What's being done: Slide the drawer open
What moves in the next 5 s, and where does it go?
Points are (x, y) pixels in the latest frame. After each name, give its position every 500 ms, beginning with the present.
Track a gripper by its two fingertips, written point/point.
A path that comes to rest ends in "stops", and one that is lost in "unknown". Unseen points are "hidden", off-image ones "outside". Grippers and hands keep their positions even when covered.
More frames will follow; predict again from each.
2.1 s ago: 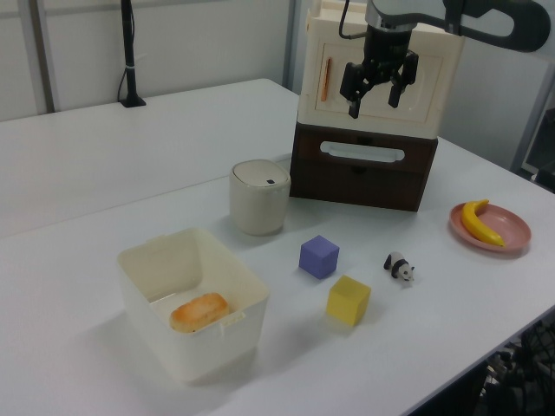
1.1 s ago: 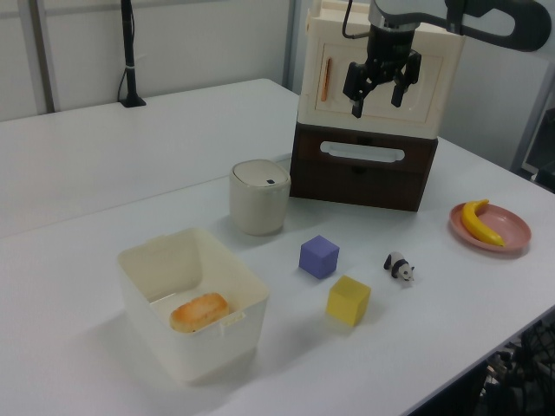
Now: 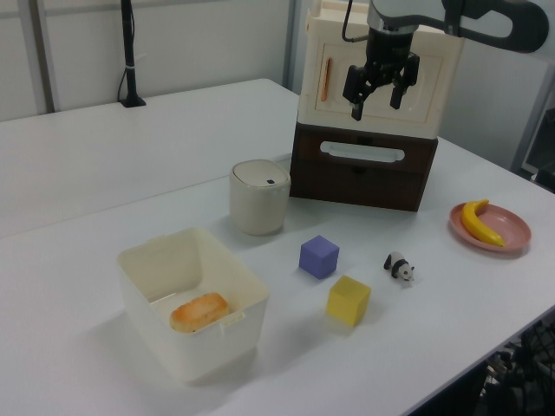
gripper: (393, 107)/(358, 118) (393, 109)/(357, 120) (392, 112)/(357, 123) (388, 110)/(354, 121) (390, 119)/(353, 127) (391, 117)/(354, 124) (396, 114)/(374, 132) (391, 120)/(376, 140) (392, 134)/(381, 156) (392, 143)/(383, 166) (390, 144)/(384, 169)

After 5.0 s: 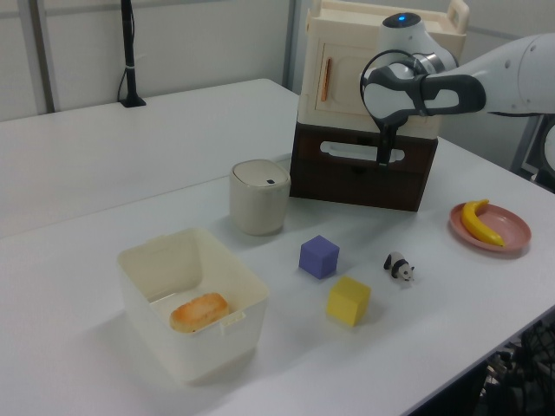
gripper: (390, 144)/(384, 168) (382, 151)/(378, 177) (378, 152)/(377, 179) (376, 158)/(375, 185) (376, 158)/(375, 185) (375, 160)/(374, 187) (370, 164)/(369, 191) (367, 165)/(367, 192) (365, 166)/(364, 193) (361, 172)/(359, 198) (356, 175)/(355, 202)

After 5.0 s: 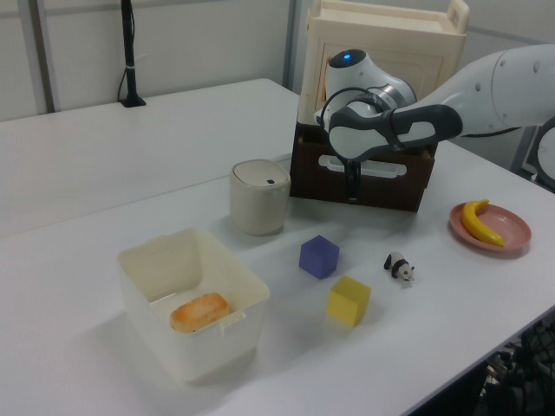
gripper: (356, 176)/(355, 202) (355, 177)/(353, 203) (353, 178)/(350, 204) (353, 178)/(350, 205) (350, 170)/(346, 197) (356, 141)/(350, 167) (382, 98)/(364, 122) (397, 111)/(366, 130) (414, 98)/(379, 114) (414, 102)/(377, 117) (410, 106)/(374, 120)

